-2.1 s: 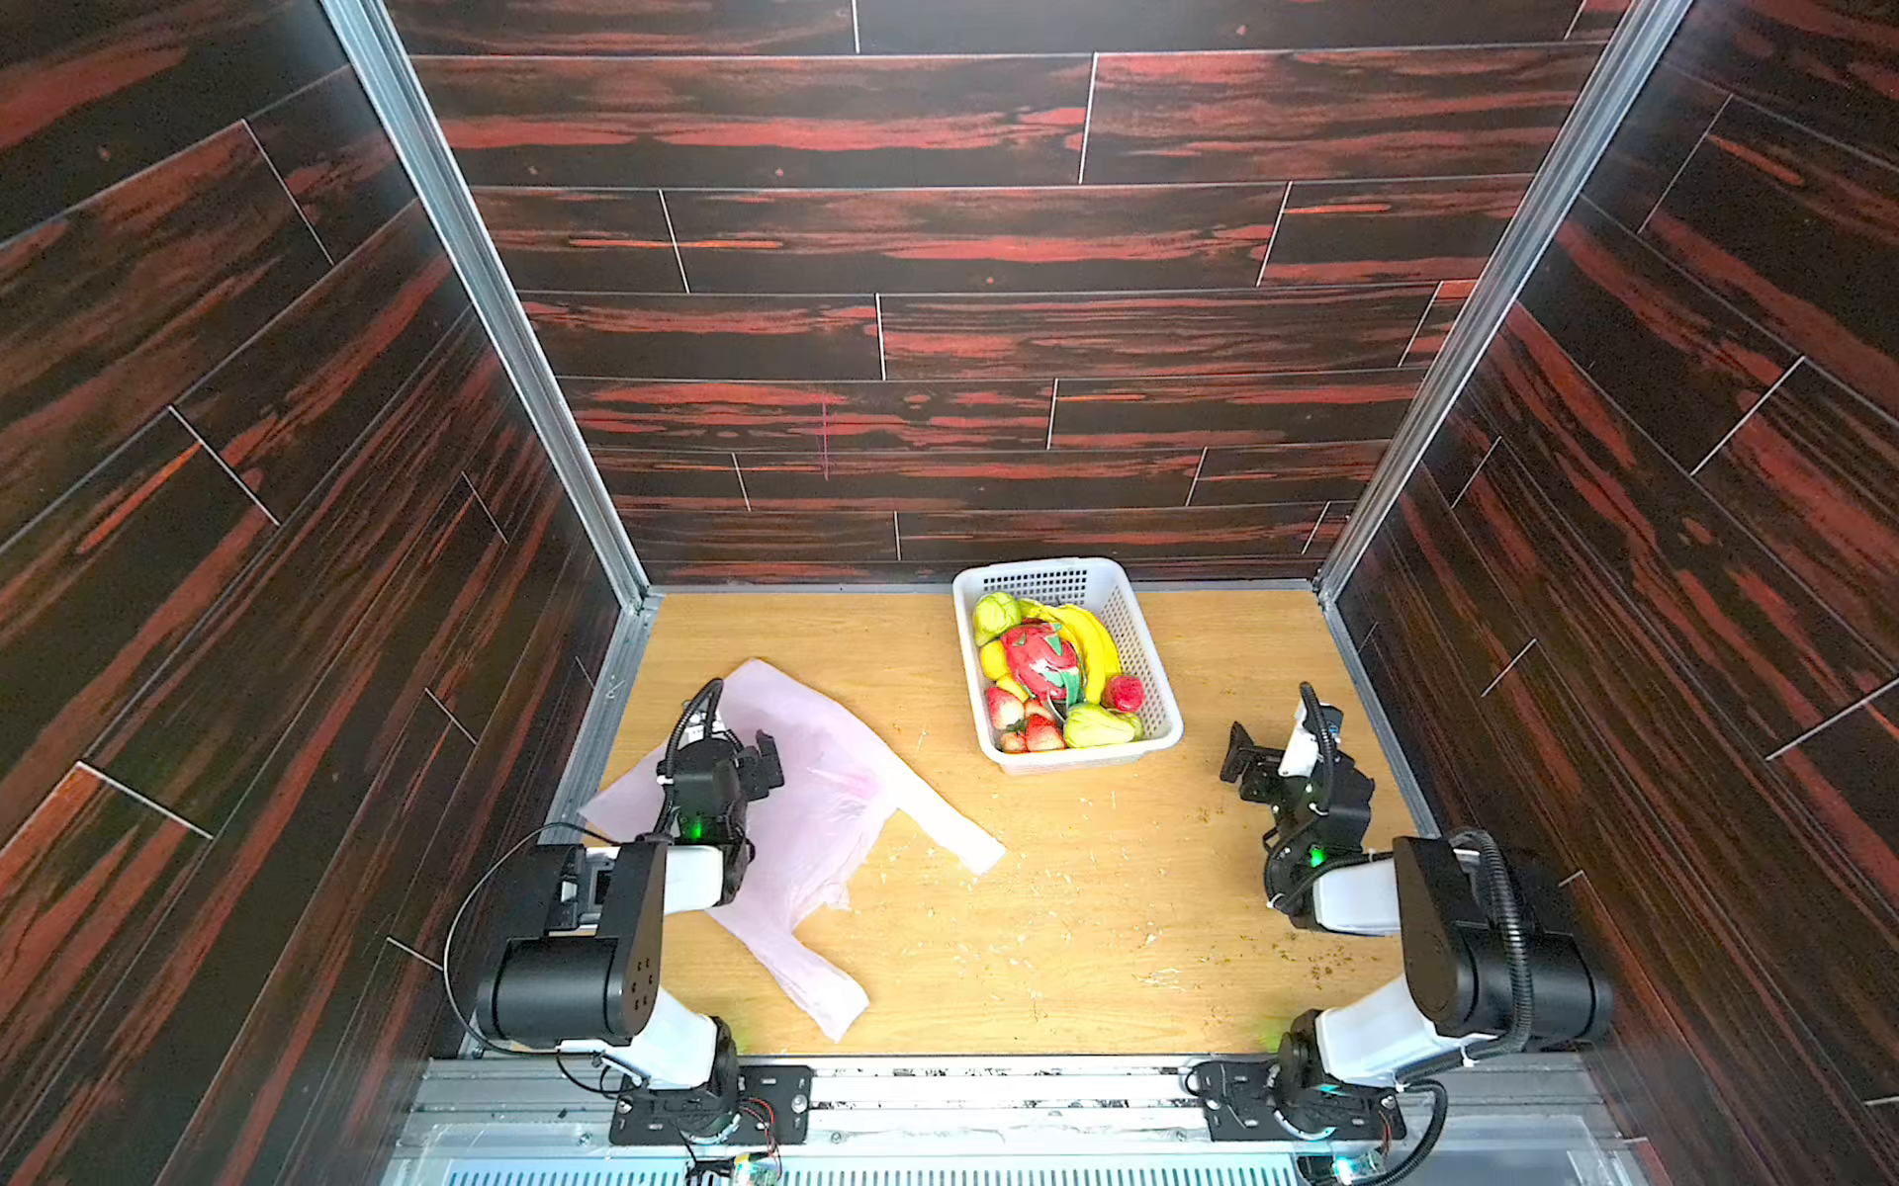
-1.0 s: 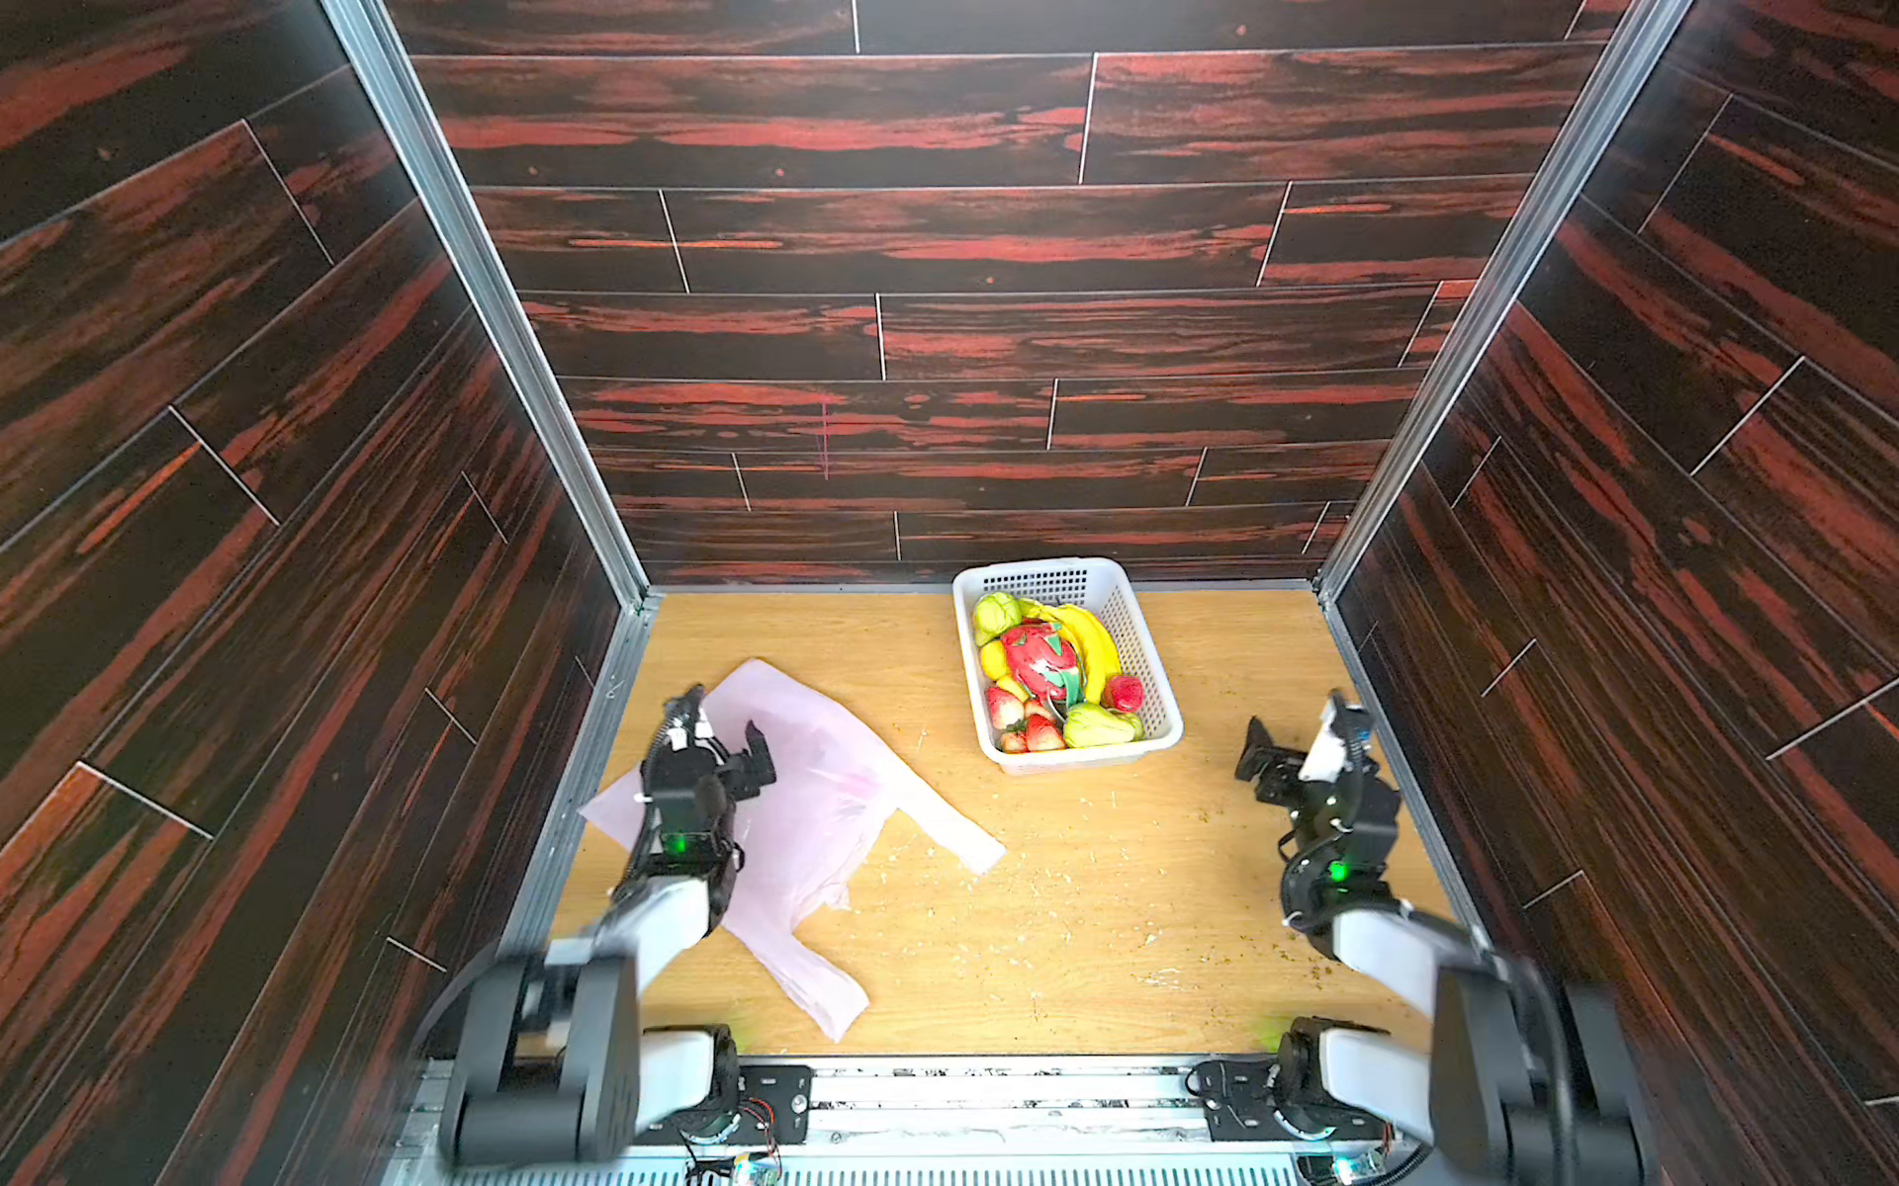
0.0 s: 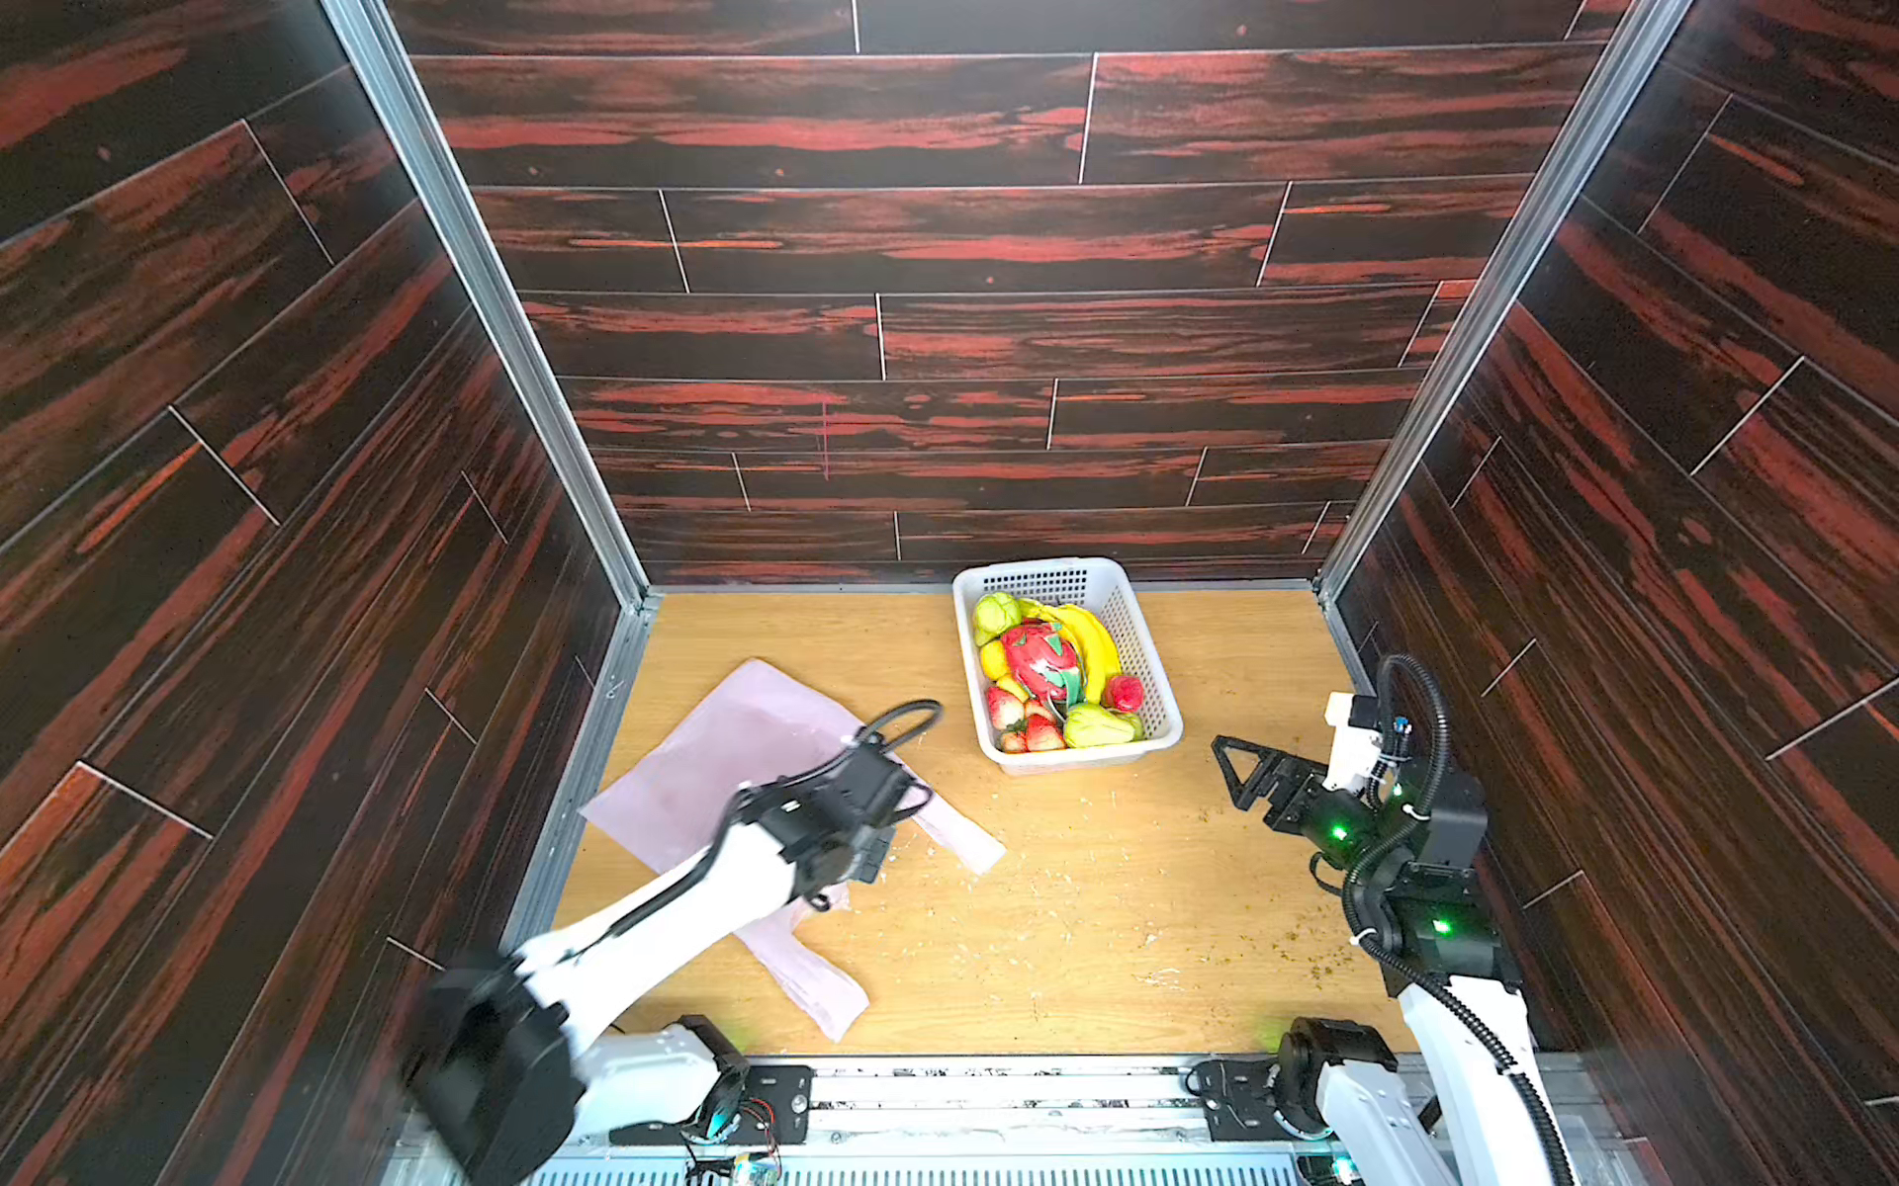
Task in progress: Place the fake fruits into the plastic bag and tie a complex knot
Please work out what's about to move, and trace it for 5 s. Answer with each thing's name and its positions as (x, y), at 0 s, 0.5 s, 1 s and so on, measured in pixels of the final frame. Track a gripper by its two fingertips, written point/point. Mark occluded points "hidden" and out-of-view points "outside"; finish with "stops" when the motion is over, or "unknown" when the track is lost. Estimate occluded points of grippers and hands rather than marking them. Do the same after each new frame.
pink plastic bag: (771, 812) (771, 812) (763, 806) (794, 792) (825, 777) (862, 798) (882, 808) (893, 806) (911, 786) (926, 806) (946, 819)
robot's left gripper: (789, 805)/(859, 836) (801, 814)/(857, 858) (802, 823)/(832, 858) (821, 805)/(823, 806) (819, 717)/(821, 718) (882, 727)/(884, 727) (899, 743)/(901, 743) (886, 737)/(887, 737) (835, 712)/(837, 712) (847, 704)/(894, 686) (871, 803)/(921, 788)
robot's right gripper: (1216, 741)/(1267, 756) (1217, 744)/(1270, 759) (1215, 746)/(1269, 762) (1212, 748)/(1262, 762) (1140, 795)/(1174, 789) (977, 828)/(1011, 807) (931, 769)/(968, 757) (956, 752)/(965, 751) (1014, 777)/(1016, 777) (978, 755)/(980, 755) (971, 759)/(972, 759)

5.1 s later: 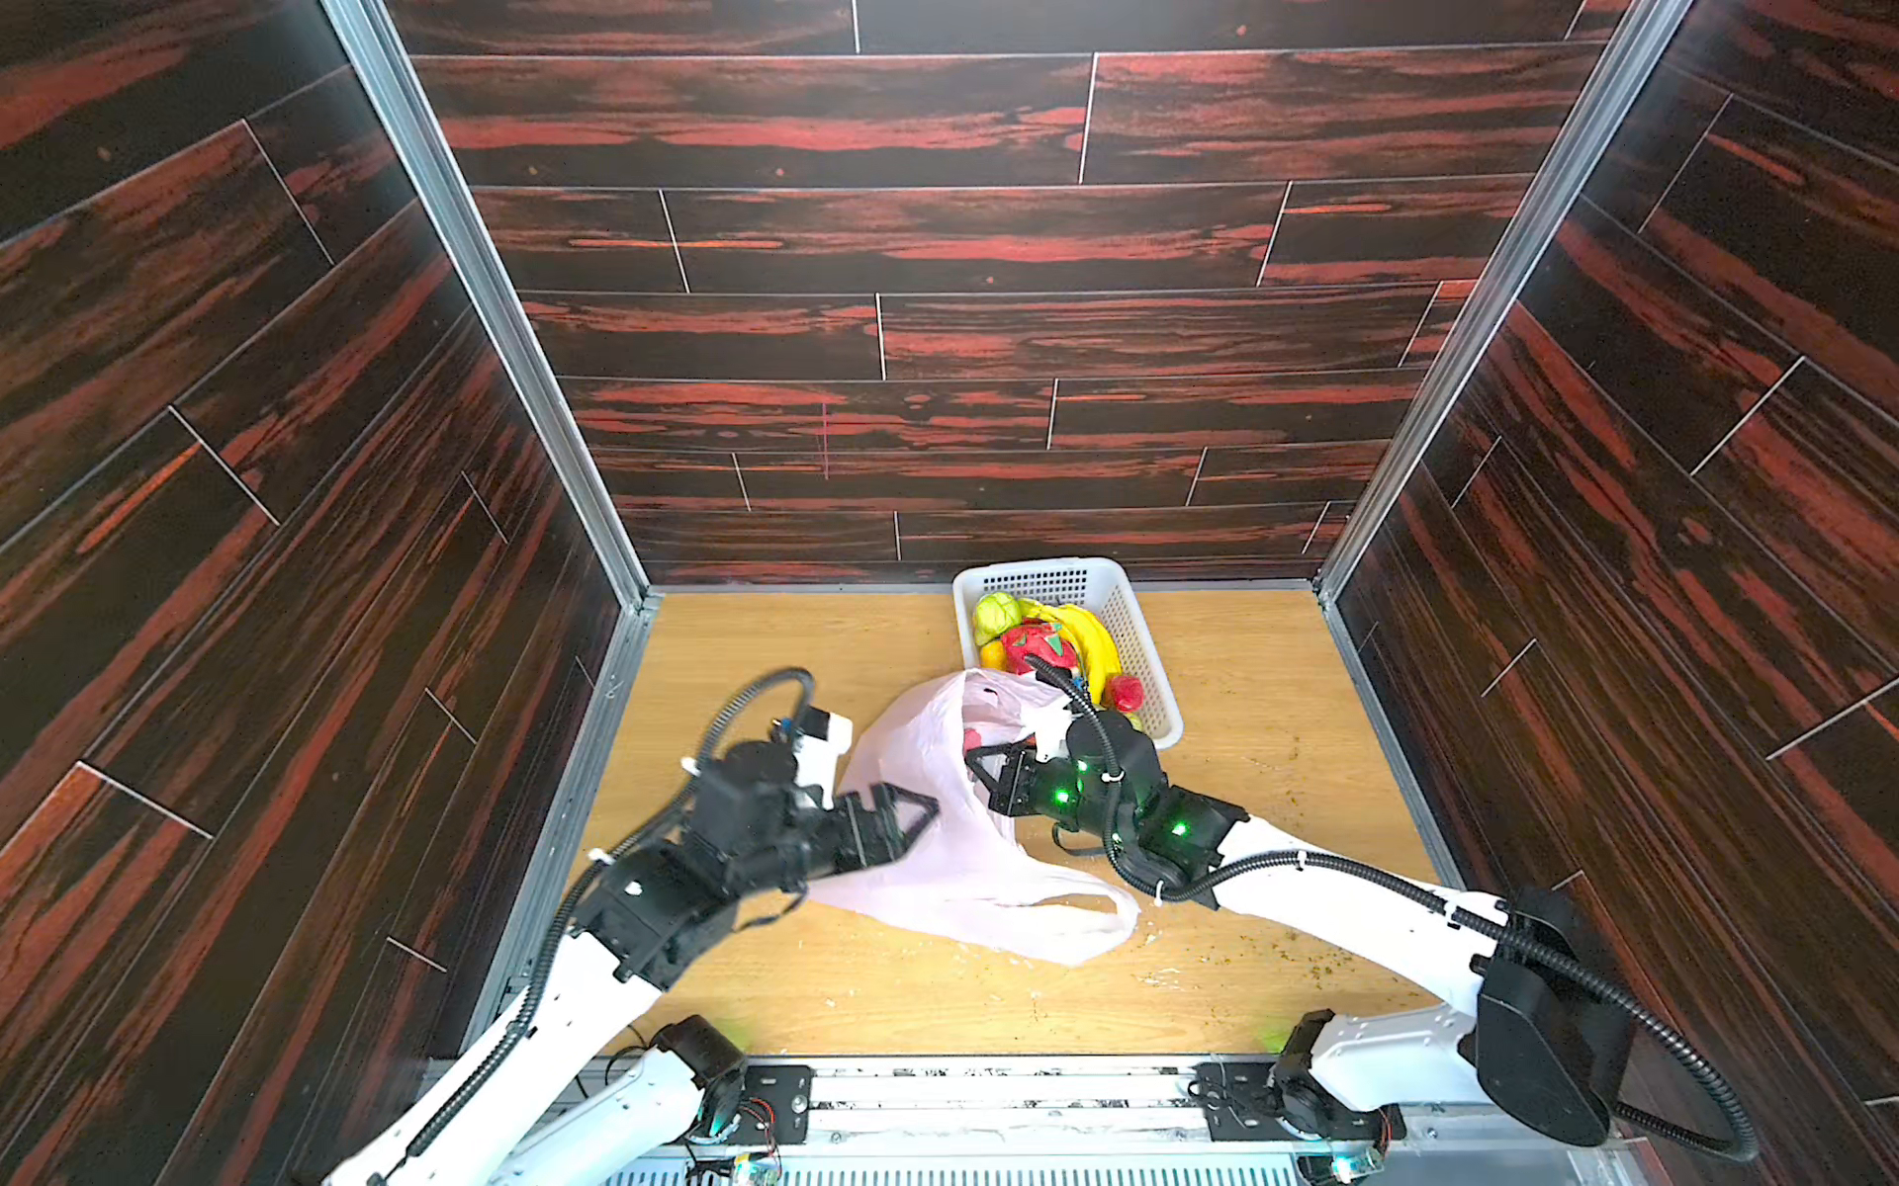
pink plastic bag: (949, 821) (956, 826) (961, 830) (961, 828) (941, 805) (906, 797) (900, 808) (906, 805) (926, 789) (938, 785) (949, 789)
robot's left gripper: (886, 822)/(937, 808) (932, 822)/(991, 818) (931, 825)/(991, 825) (935, 819)/(996, 818) (905, 773)/(907, 773) (849, 750)/(851, 749) (874, 757)/(876, 757) (876, 745)/(878, 745) (895, 736)/(896, 735) (902, 738)/(903, 738) (908, 764)/(909, 764)
robot's right gripper: (967, 757)/(969, 757) (967, 760)/(969, 760) (962, 763)/(964, 763) (961, 762)/(963, 762) (981, 771)/(983, 771) (1013, 803)/(1024, 802) (986, 799)/(1020, 769) (998, 822)/(1030, 771) (1027, 851)/(1064, 784) (1017, 799)/(1063, 726) (1004, 743)/(1008, 732)

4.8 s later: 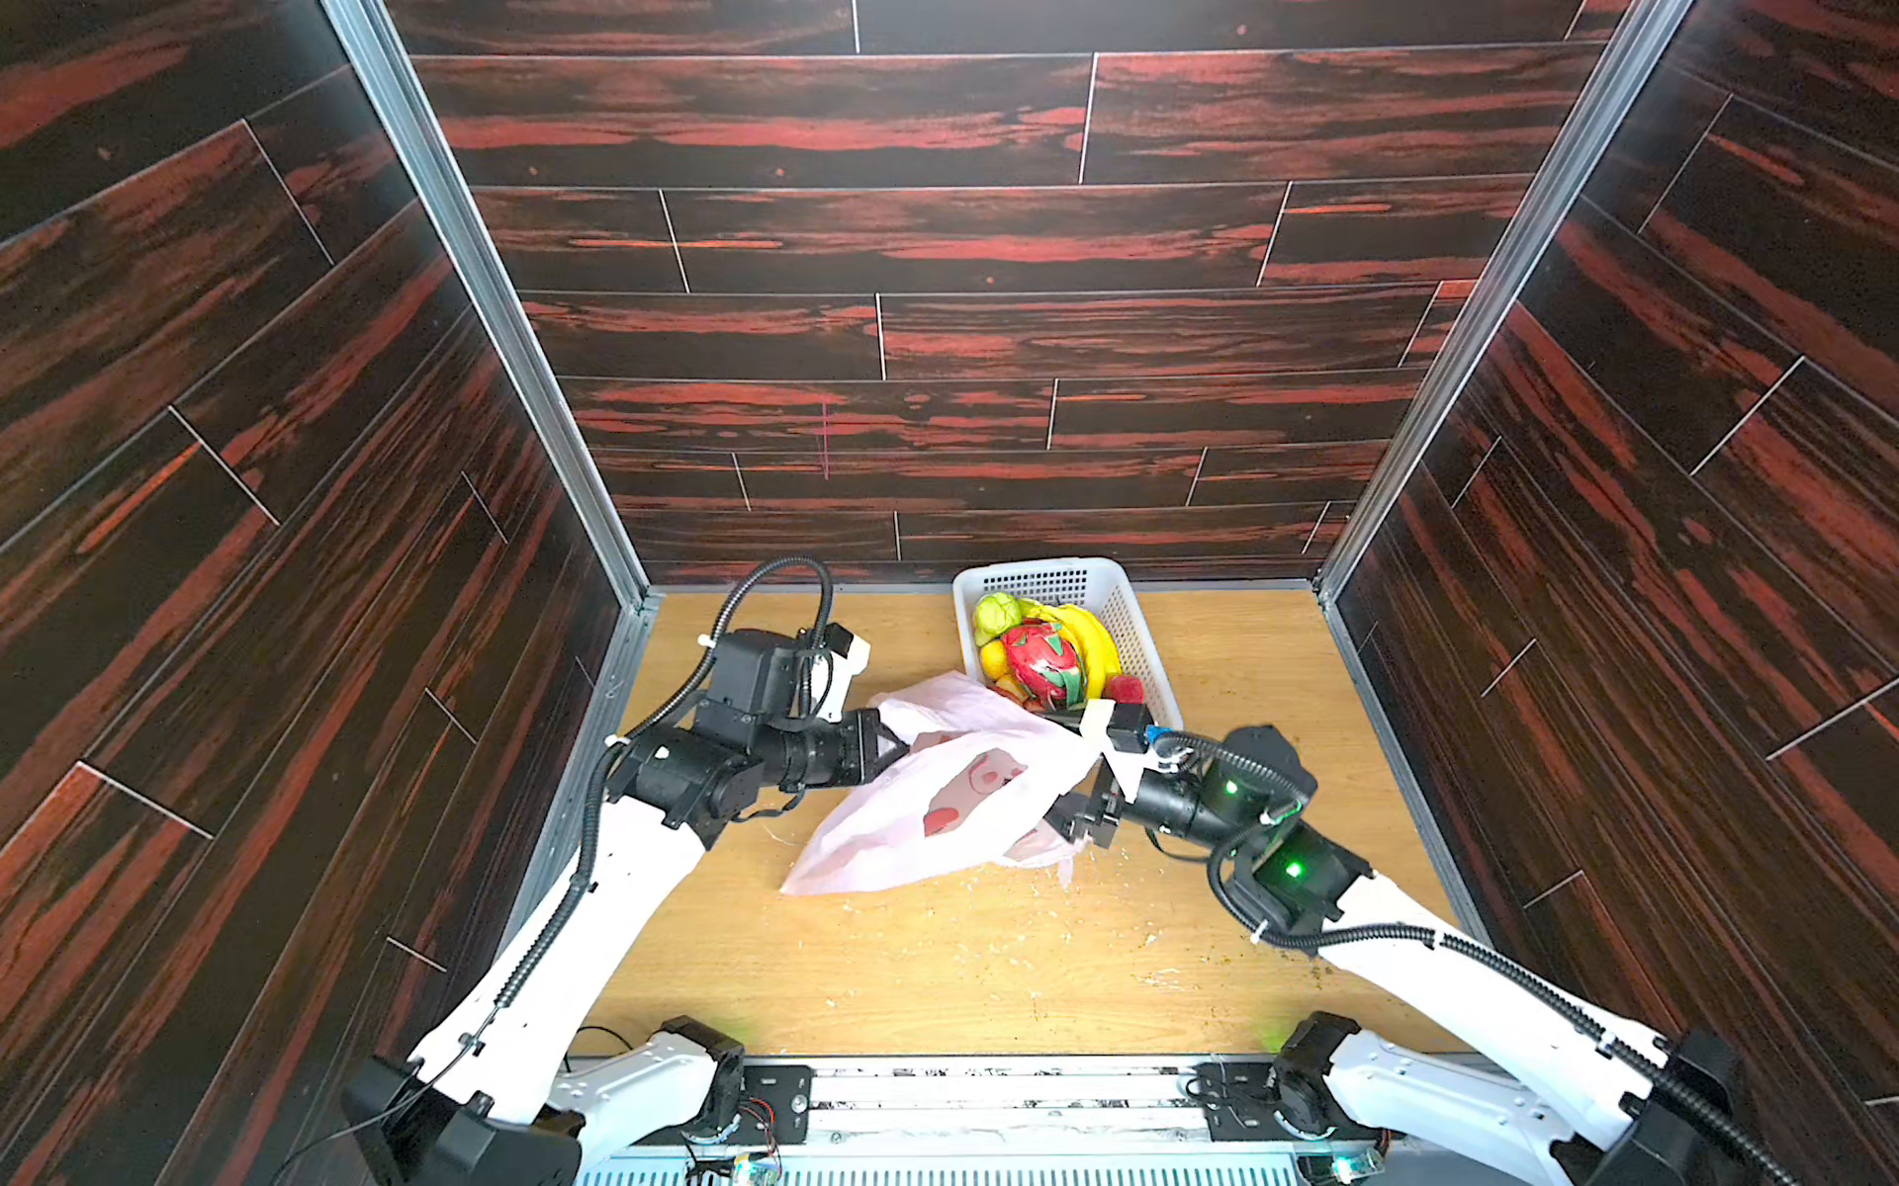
pink plastic bag: (944, 783) (954, 798) (928, 799) (902, 801) stops
robot's left gripper: (906, 747)/(908, 747) (910, 790)/(912, 790) (901, 784)/(902, 784) (892, 774)/(894, 774) (898, 762)/(900, 762) (907, 756)/(909, 756) (917, 757)/(919, 756) (910, 761)/(911, 760) (900, 772)/(901, 771) (883, 770)/(884, 769) (882, 770)/(884, 769)
robot's right gripper: (1005, 782)/(1029, 721) (1027, 675)/(1028, 674) (1019, 692)/(1040, 688) (1084, 678)/(1117, 665) (1033, 779)/(1044, 727) (987, 798)/(998, 745) (968, 898)/(977, 864) (980, 916)/(997, 860) (1065, 759)/(1122, 720) (1081, 740)/(1136, 704) (1070, 731)/(1115, 695)

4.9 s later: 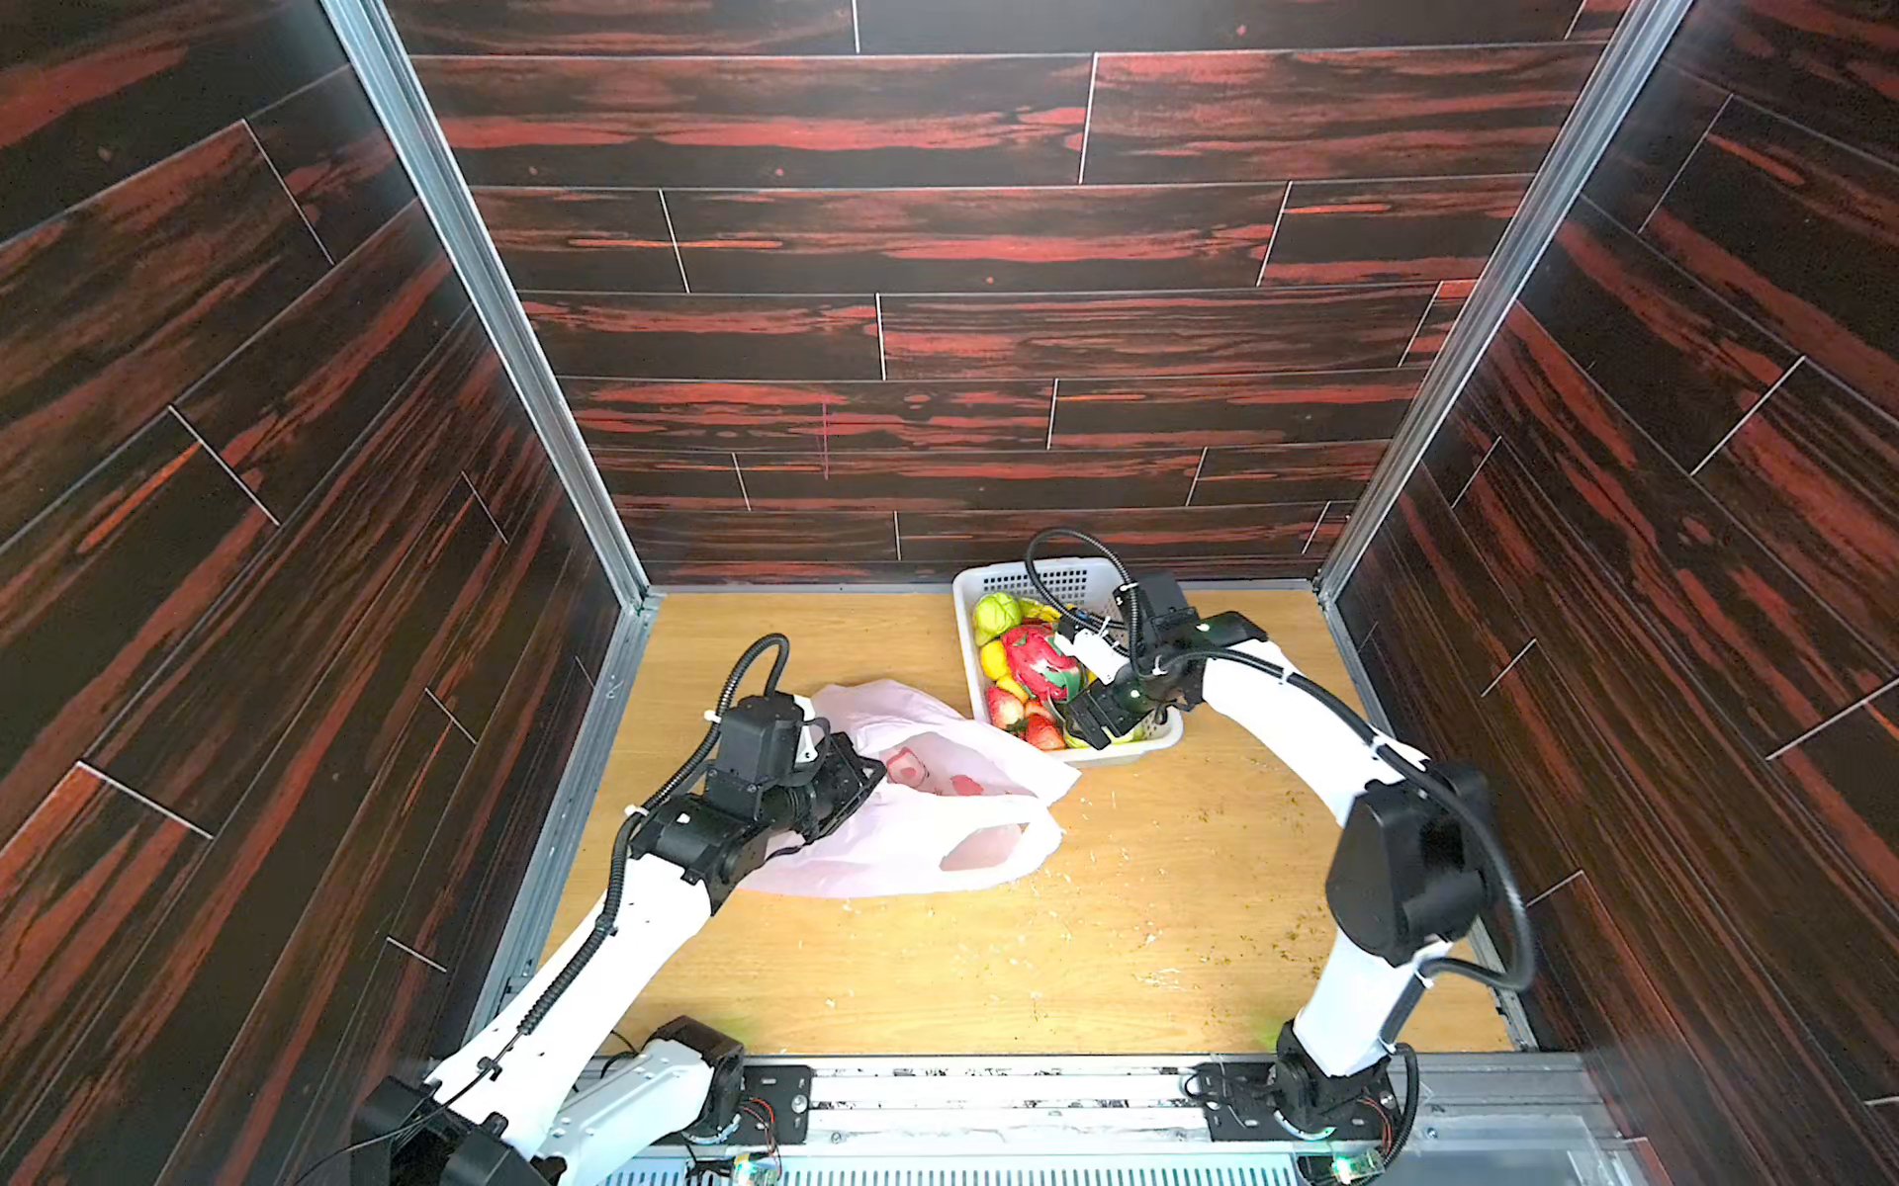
yellow-green fake pear: (1098, 726) (1102, 719) (1111, 702) (1120, 685) (1104, 701) (1043, 746) (976, 789) (967, 769) (970, 747) stops
robot's left gripper: (882, 770)/(883, 769) (883, 774)/(884, 773) (883, 777)/(884, 776) (891, 780)/(892, 779) (896, 780)/(898, 779) (900, 779)/(901, 778) (908, 773)/(909, 771) (925, 756)/(926, 754) (947, 740)/(948, 739) stops
robot's right gripper: (1071, 730)/(1118, 692) (1072, 741)/(1115, 709) (1076, 740)/(1106, 719) (1104, 687)/(1138, 675) (1104, 698)/(1131, 688) (965, 772)/(992, 755) (942, 805)/(971, 791) (930, 771)/(958, 753) (937, 743)/(965, 725) stops

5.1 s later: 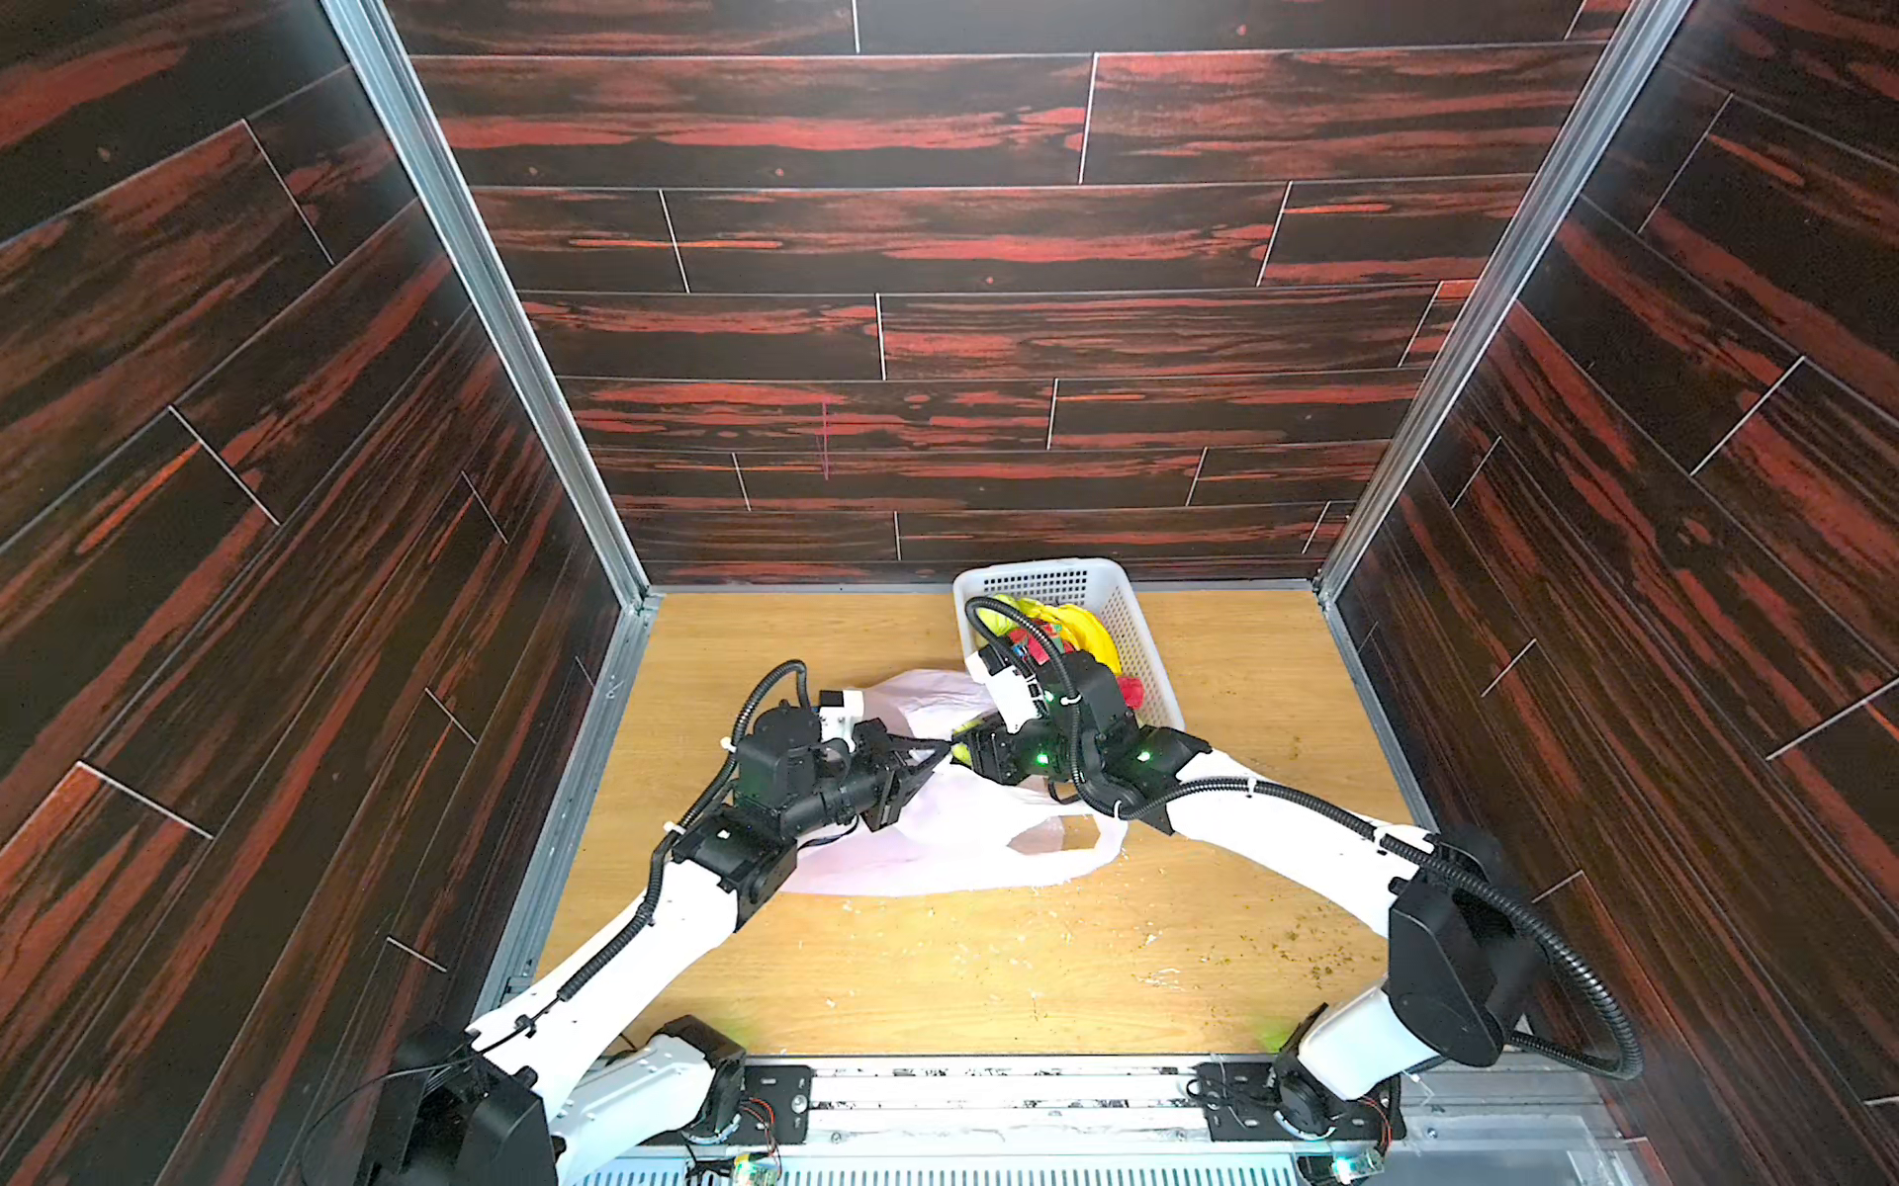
yellow-green fake pear: (970, 747) hidden hidden hidden hidden hidden (932, 821) stops
red fake apple: (1125, 694) (1125, 694) hidden hidden hidden hidden hidden hidden hidden (1132, 650) (1114, 708)
robot's left gripper: (948, 750)/(948, 748) (947, 751)/(948, 750) (936, 764)/(936, 763) (920, 769)/(920, 768) (899, 765)/(899, 763) (887, 770)/(887, 768) stops
robot's right gripper: (938, 748)/(972, 730) (941, 754)/(982, 731) (963, 741)/(989, 726) (1008, 691)/(1043, 675) (1076, 691)/(1123, 681) (1099, 688)/(1144, 679) (1103, 704)/(1150, 703) (1113, 698)/(1149, 699) (1122, 692)/(1148, 692) (1118, 659)/(1145, 657) (1105, 712)/(1128, 707)

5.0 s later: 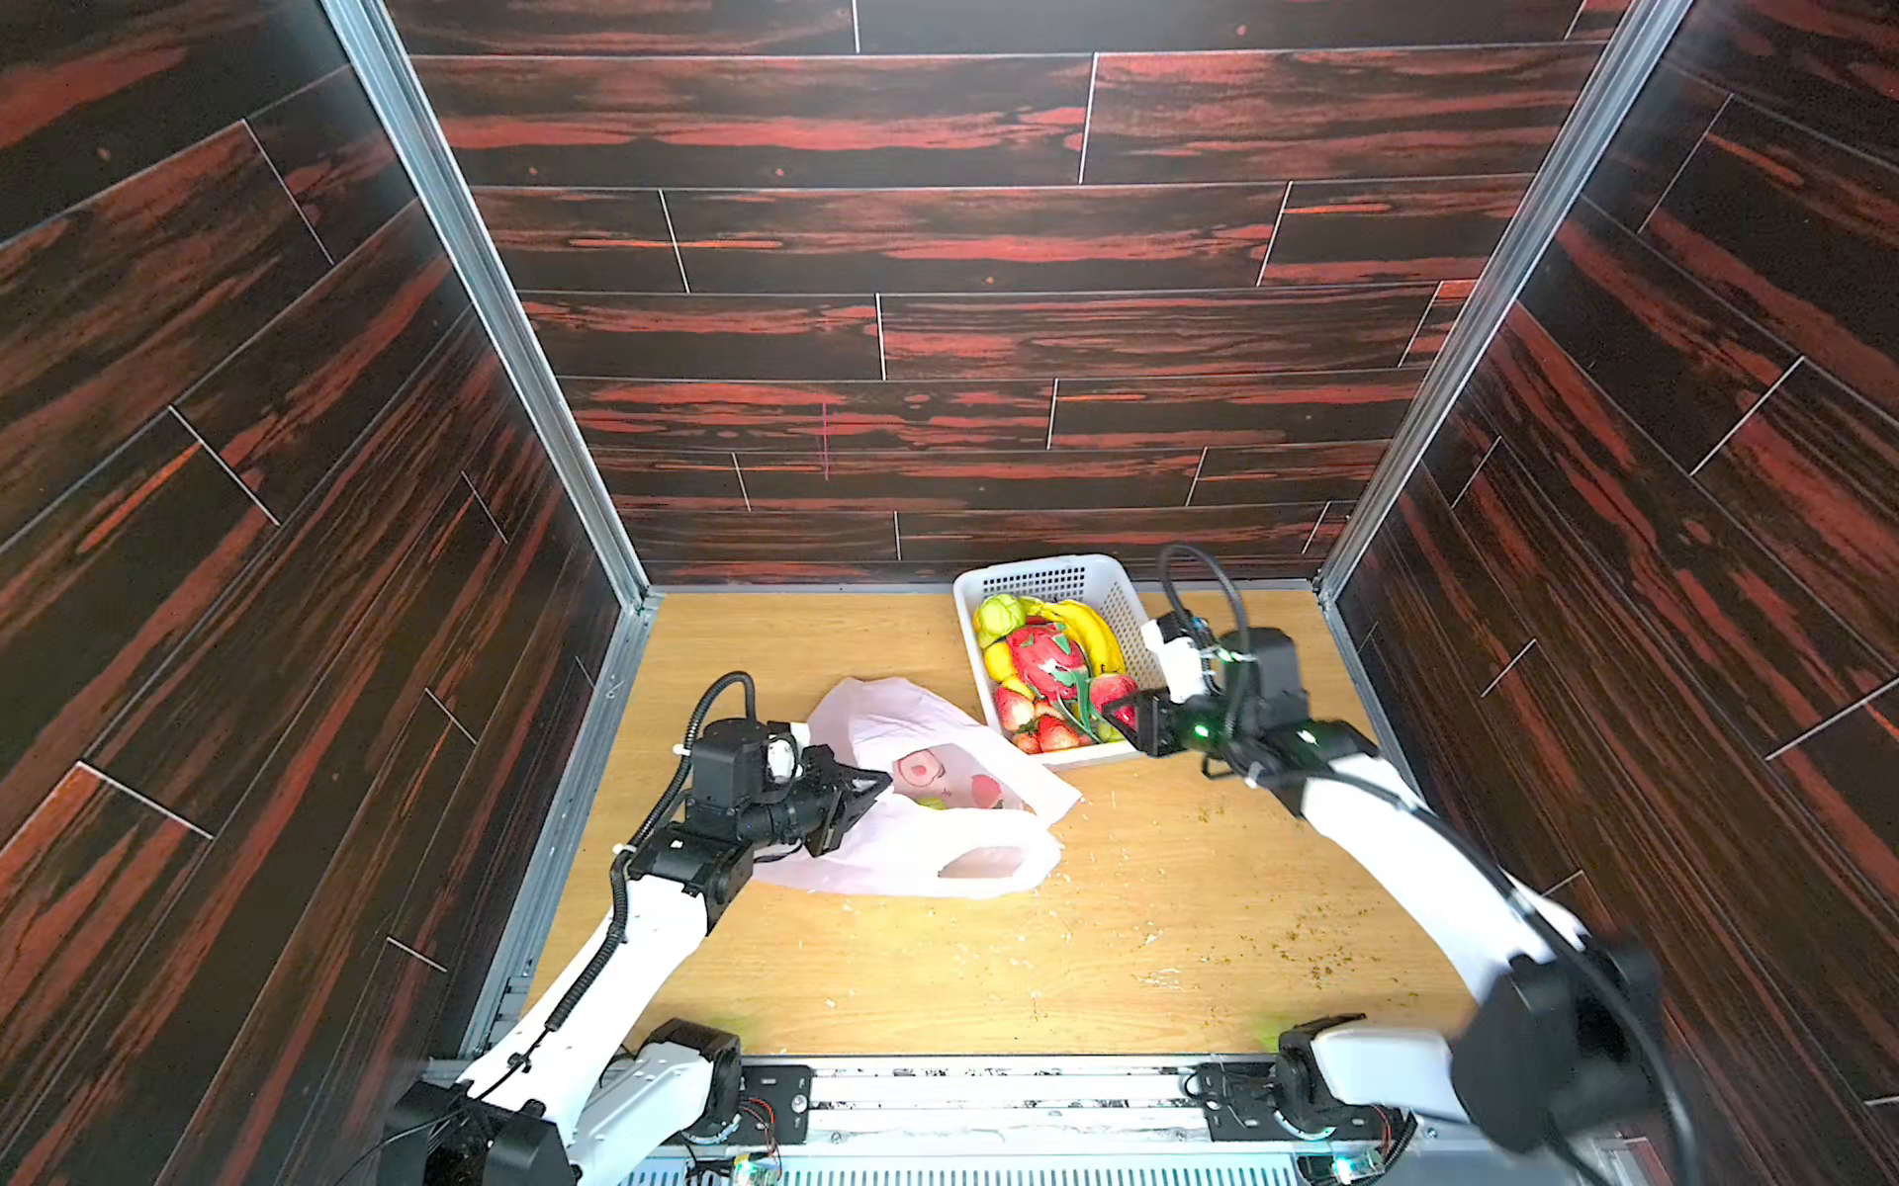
pink plastic bag: (905, 798) (896, 804) (902, 801) (883, 798) stops
red fake apple: (1116, 700) (1095, 818) (1065, 869) (969, 801) (917, 778) (904, 780) hidden hidden hidden hidden hidden
robot's right gripper: (1104, 710)/(1127, 706) (1083, 834)/(1103, 822) (1048, 884)/(1068, 872) (958, 812)/(975, 796) (914, 787)/(931, 771) (894, 806)/(909, 790) (891, 812)/(915, 787) (916, 814)/(943, 788) (974, 849)/(1006, 820) (1036, 862)/(1076, 827) (1104, 748)/(1158, 737)

